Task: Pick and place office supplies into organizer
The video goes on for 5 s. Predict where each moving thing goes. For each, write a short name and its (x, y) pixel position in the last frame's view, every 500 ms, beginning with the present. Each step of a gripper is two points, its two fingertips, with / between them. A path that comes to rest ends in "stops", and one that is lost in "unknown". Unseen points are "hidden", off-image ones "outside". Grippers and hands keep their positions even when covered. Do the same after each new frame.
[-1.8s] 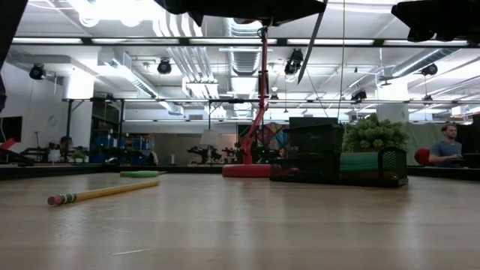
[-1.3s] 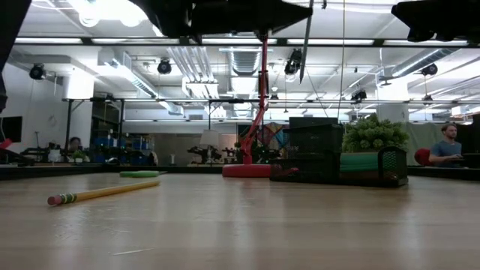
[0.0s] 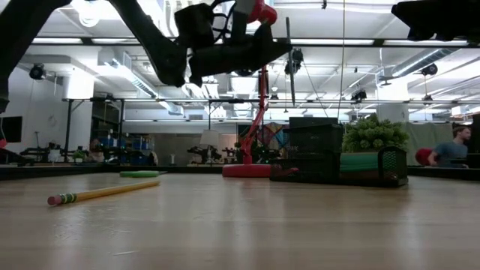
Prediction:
grey pen: (291, 62) (295, 75) (299, 89) (300, 99) (299, 111) (297, 123) (296, 129) (300, 132) (304, 134) (313, 137) (323, 140)
robot's left gripper: (286, 43)/(287, 43) (291, 57)/(291, 57) (296, 78)/(297, 78) (298, 87)/(298, 87) (299, 97)/(299, 96) (298, 108)/(298, 108) (298, 116)/(299, 116) (298, 117)/(298, 117) stops

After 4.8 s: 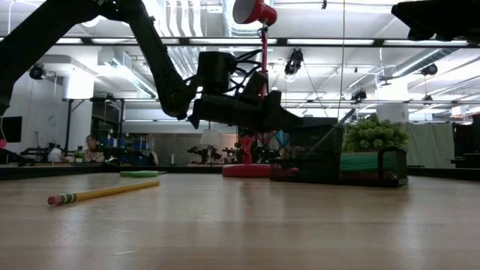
yellow pencil: (105, 192) (105, 192) (105, 192) (105, 192) (105, 192) (105, 192) (105, 192) (105, 192) (102, 192) (92, 191) (83, 188)
robot's left gripper: (296, 120)/(301, 119) (301, 108)/(306, 105) (311, 84)/(314, 79) (283, 96)/(285, 84) (203, 145)/(212, 134) (169, 160)/(179, 155) (153, 166)/(165, 163) (149, 184)/(163, 181) (141, 198)/(155, 196) (133, 213)/(147, 212) (133, 215)/(134, 215)

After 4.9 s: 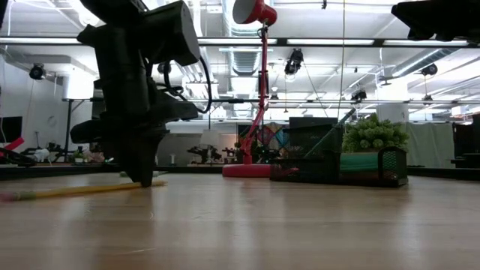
yellow pencil: (83, 191) (84, 177) (84, 163) (110, 140) (174, 103) (237, 66) (271, 51) (289, 55) (308, 72) (312, 85) (309, 98)
robot's left gripper: (133, 215)/(136, 215) (131, 215)/(131, 215) (143, 169)/(143, 169) (185, 133)/(186, 133) (265, 35)/(265, 35) outside (279, 12)/(279, 11) (293, 24)/(293, 24) (316, 37)/(316, 37) (316, 53)/(316, 53) (313, 63)/(313, 62)

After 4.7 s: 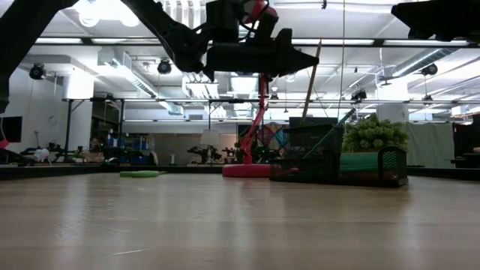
yellow pencil: (310, 90) (308, 103) (307, 117) (305, 130) (303, 132) (303, 133) (327, 136) stops
robot's left gripper: (315, 57)/(315, 56) (313, 72)/(313, 72) (314, 89)/(314, 89) (311, 103)/(311, 103) (306, 111)/(306, 111) (304, 119)/(305, 118) (302, 115)/(308, 112) (292, 124)/(297, 120) (237, 136)/(242, 132) (181, 157)/(189, 157) (154, 172)/(162, 174)

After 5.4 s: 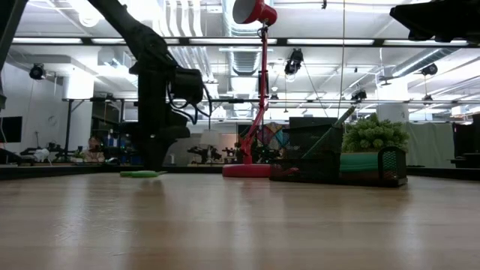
green-handled scissors: (143, 174) (143, 174) (143, 174) (144, 174) (145, 174) (144, 174) (144, 174) (147, 174) (161, 153) (181, 119) (201, 84)
robot's left gripper: (151, 171)/(160, 173) (147, 175)/(156, 176) (147, 174)/(156, 175) (149, 174)/(158, 174) (151, 173)/(160, 174) (148, 176)/(157, 178) (152, 177)/(161, 177) (143, 193)/(147, 194) (149, 185)/(150, 185) (164, 132)/(165, 131) (191, 77)/(192, 76)

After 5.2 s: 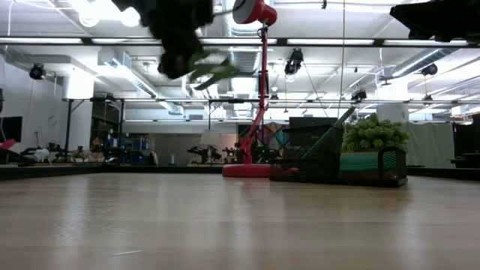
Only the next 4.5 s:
green-handled scissors: (209, 70) (243, 63) (277, 56) (285, 69) stops
robot's left gripper: (207, 52)/(207, 51) (270, 49)/(270, 48) (252, 74)/(252, 75) (243, 80)/(242, 80) (242, 77)/(241, 78) stops
robot's right gripper: (395, 11)/(392, 12) (395, 11)/(392, 12) (393, 13)/(390, 14) (392, 14)/(390, 14) (391, 12)/(389, 14) (378, 9)/(375, 15) (333, 14)/(333, 17) (306, 38)/(304, 42) (278, 61)/(276, 67) (276, 53)/(274, 60)

